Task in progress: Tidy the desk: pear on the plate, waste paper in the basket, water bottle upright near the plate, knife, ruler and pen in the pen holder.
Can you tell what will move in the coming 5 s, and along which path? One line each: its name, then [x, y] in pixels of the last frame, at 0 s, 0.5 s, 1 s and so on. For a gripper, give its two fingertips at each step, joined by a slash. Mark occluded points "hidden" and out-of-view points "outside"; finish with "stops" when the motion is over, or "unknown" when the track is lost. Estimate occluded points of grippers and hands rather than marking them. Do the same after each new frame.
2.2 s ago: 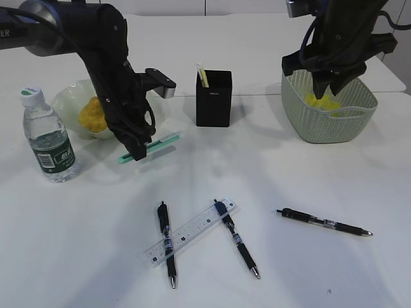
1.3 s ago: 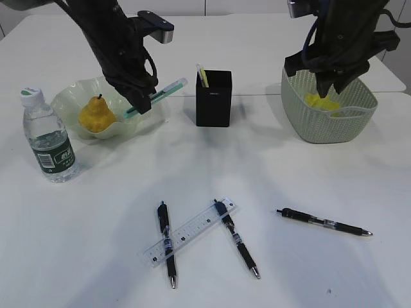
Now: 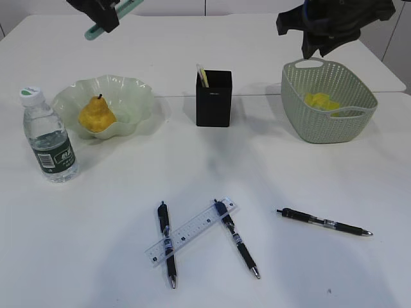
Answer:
teal utility knife: [115, 16] [96, 4] [80, 2] [76, 1] [76, 0] hidden hidden hidden hidden hidden hidden
robot's left gripper: [106, 19]/[110, 23] outside/[102, 1] outside outside outside outside outside outside outside outside outside
robot's right gripper: [306, 53]/[319, 51] [304, 54]/[317, 52] [274, 33]/[286, 31] outside outside outside outside outside outside outside outside

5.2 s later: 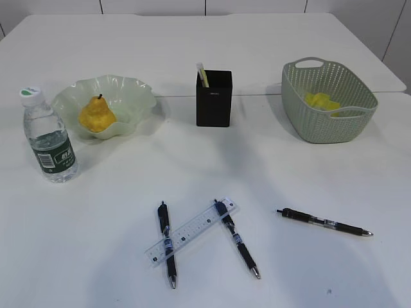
teal utility knife: hidden hidden hidden hidden hidden hidden hidden hidden hidden [153, 1] [186, 4]

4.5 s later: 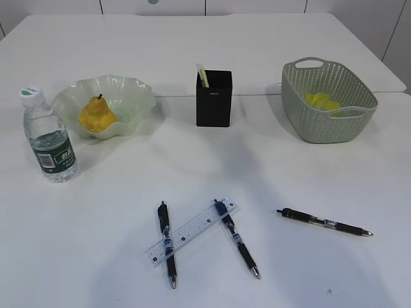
teal utility knife: [153, 1] [187, 5] [206, 9] [225, 15] [225, 29] [225, 34] [226, 48] [227, 63] [235, 66] [242, 53] [231, 42]
robot's right gripper: outside outside outside outside [210, 5]/[216, 1] [209, 10]/[215, 6] [206, 15]/[212, 11] [212, 43]/[218, 41] [225, 50]/[231, 48] [232, 33]/[238, 30] [220, 21]/[226, 18]

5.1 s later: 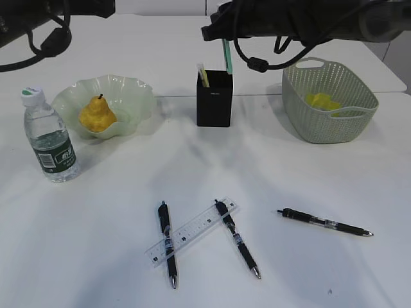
teal utility knife: [226, 40] [222, 48] [218, 56] [217, 57] [217, 65] [215, 90] [209, 98] stops
robot's right gripper: [214, 23]/[220, 20] [205, 29]/[211, 27] [208, 38]/[214, 36] [210, 36]/[216, 34] [209, 43]/[216, 41] [210, 43]/[217, 42] [209, 43]/[217, 42] [210, 42]/[218, 42] [210, 43]/[218, 41] [218, 57]/[225, 55] [252, 43]/[261, 42]

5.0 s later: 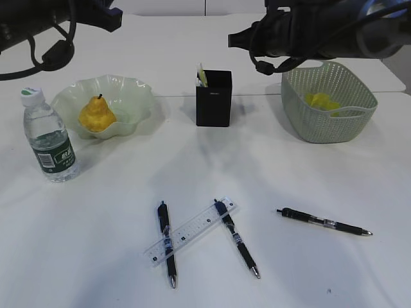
robot's right gripper: [252, 43]/[261, 42] [259, 67]/[269, 66] [276, 86]/[287, 87] [248, 126]/[257, 132] [242, 170]/[248, 180] [229, 206]/[234, 219] [222, 208]/[228, 220] [215, 194]/[221, 205] [219, 208]/[227, 216] [227, 228]/[238, 232] [251, 205]/[262, 204]

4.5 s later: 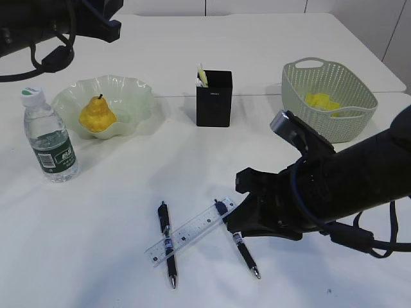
robot's left gripper: outside outside outside/[122, 1] outside/[93, 3] outside outside/[19, 7] outside/[14, 24] outside outside outside outside
robot's right gripper: [228, 228]/[238, 233] [250, 206]/[260, 205] [279, 207]/[288, 203] [269, 218]/[277, 210] [261, 203]/[267, 193] [258, 206]/[262, 196] [253, 204]/[255, 192] [255, 211]/[256, 198] [256, 213]/[255, 199] [250, 216]/[251, 204] [264, 217]/[266, 204]

